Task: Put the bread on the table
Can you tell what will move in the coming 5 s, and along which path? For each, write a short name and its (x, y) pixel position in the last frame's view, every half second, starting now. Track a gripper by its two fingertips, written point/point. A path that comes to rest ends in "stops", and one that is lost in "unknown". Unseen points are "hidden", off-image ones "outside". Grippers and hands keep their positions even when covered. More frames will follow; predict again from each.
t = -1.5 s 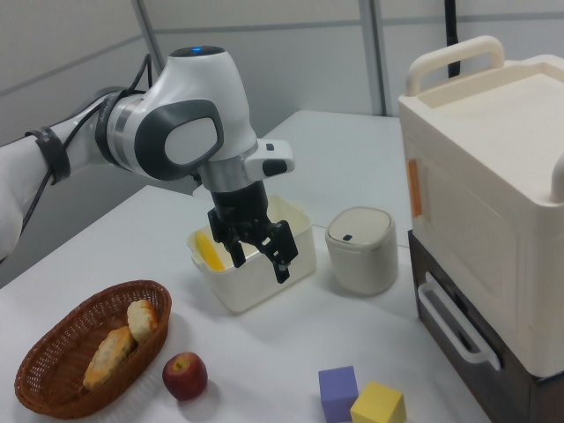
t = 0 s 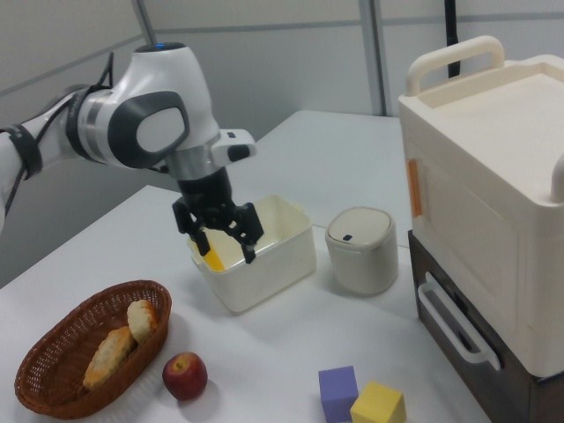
small rounded bread roll: (142, 322) (142, 322) (142, 322) (142, 322) (141, 322) (139, 323) (130, 314) (134, 315) (189, 355) (244, 394) (273, 415)
gripper: (251, 260)/(209, 254) (193, 253)/(150, 253) (156, 269)/(113, 273) (153, 304)/(111, 314) (158, 315)/(118, 327) (142, 322)/(125, 327) (135, 323)/(132, 324) (111, 301)/(108, 301) (167, 284)/(164, 284) (230, 305)/(225, 303) (257, 296)/(210, 284)

